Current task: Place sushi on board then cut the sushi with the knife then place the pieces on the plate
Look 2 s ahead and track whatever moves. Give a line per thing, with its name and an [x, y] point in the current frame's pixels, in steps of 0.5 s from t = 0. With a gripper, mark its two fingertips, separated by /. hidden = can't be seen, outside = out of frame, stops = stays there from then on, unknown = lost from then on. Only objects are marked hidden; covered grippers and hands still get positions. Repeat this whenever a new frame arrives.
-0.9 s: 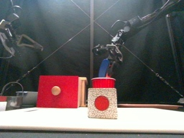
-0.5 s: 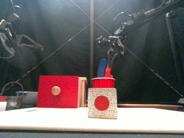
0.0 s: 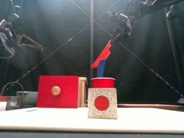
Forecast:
red plastic knife: [103, 55] [100, 30] [99, 35] [98, 38] [97, 38]
robot's left gripper: [38, 49]/[38, 49] [48, 46]/[46, 37] [65, 44]/[63, 35] [77, 47]/[75, 39] [78, 48]/[76, 40]
robot's right gripper: [110, 35]/[110, 36] [119, 23]/[119, 25] [119, 26]/[119, 27] [118, 27]/[118, 29] [118, 27]/[117, 29]

